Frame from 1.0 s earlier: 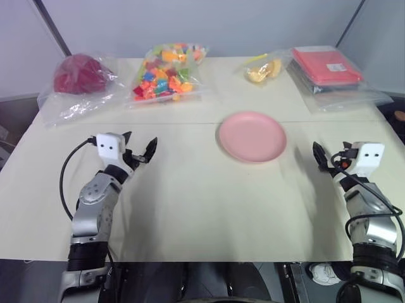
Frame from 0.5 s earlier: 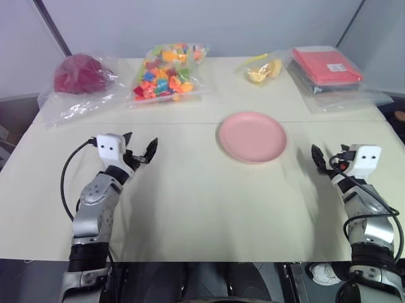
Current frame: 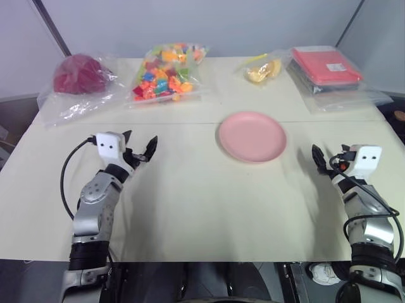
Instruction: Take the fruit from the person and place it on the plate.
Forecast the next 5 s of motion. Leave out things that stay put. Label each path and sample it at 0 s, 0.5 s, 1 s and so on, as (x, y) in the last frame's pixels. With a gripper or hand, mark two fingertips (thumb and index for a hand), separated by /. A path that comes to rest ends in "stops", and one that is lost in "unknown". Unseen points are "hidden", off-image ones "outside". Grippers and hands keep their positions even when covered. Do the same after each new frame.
orange fruit: hidden hidden hidden (206, 84) (189, 105) (194, 108) (198, 110) (196, 107) (206, 105) (230, 112) (247, 131)
left gripper: (132, 130)/(157, 135) (131, 130)/(156, 135) (130, 129)/(156, 134) (130, 129)/(156, 134) (131, 129)/(156, 135) (141, 122)/(164, 132) (170, 100)/(192, 115) (182, 100)/(203, 112) (197, 100)/(216, 111) (224, 105)/(240, 118) (247, 120)/(260, 135)
right gripper: (313, 144)/(342, 144) (313, 144)/(342, 144) (313, 143)/(342, 143) (310, 142)/(339, 141) (299, 140)/(324, 133) (279, 148)/(299, 134) (273, 151)/(293, 138) (273, 151)/(294, 139) (273, 150)/(295, 139) stops
person's hand: outside outside outside (206, 68)/(209, 82) (188, 91)/(194, 105) (193, 94)/(198, 108) (197, 95)/(202, 110) (195, 92)/(201, 107) (255, 100)/(261, 113) (348, 115)/(352, 122) outside

